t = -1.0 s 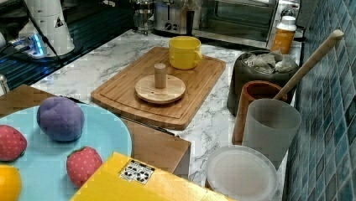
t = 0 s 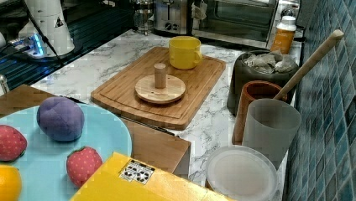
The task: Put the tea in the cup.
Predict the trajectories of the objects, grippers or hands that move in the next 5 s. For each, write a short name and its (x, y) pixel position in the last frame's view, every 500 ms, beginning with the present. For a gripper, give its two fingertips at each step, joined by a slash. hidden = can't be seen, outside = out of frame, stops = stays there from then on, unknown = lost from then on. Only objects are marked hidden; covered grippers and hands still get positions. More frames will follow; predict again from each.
tea bag: (199, 11) (190, 19) (185, 24) hidden hidden hidden hidden hidden hidden hidden hidden
black robot gripper: (196, 6)/(199, 6) (188, 14)/(190, 14) (182, 20)/(188, 19) (182, 21)/(194, 19) (182, 23)/(200, 18) stops

